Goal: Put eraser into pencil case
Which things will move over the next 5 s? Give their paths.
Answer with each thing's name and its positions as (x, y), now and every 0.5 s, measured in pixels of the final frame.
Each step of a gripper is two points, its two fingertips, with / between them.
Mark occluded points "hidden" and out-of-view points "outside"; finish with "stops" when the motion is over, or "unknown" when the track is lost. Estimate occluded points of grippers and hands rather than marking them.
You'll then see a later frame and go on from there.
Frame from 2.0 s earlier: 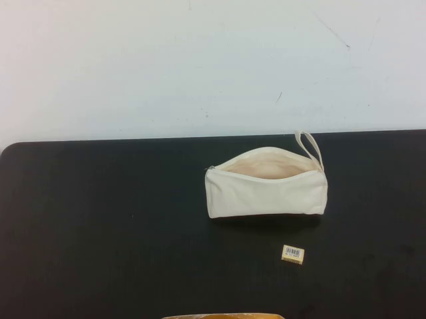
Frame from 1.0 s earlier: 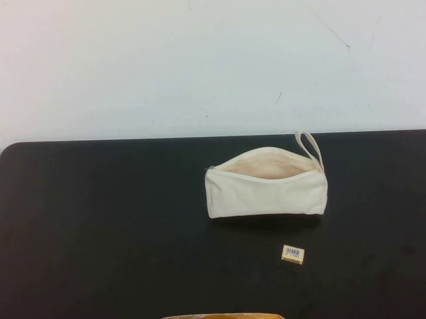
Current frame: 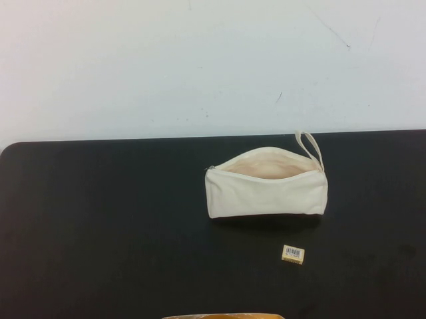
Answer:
yellow eraser with barcode: (293, 255) (293, 255) (293, 255) (293, 255) (293, 255) (293, 255) (293, 256) (292, 260) (289, 266) (288, 269) hidden
robot's right gripper: outside outside outside (381, 253)/(381, 253) (298, 252)/(302, 245) (285, 259)/(296, 234) (290, 258)/(294, 247) (287, 266)/(294, 251) (283, 274)/(292, 257) (282, 276)/(291, 260) (288, 262)/(294, 253)

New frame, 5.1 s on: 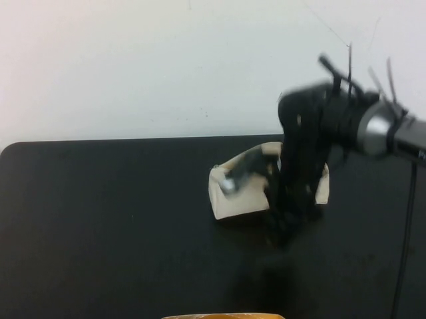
robot's right gripper: (279, 244)/(285, 235) (260, 140)/(267, 129) (271, 162)/(283, 148) (324, 41)/(335, 31) outside outside outside outside outside outside outside

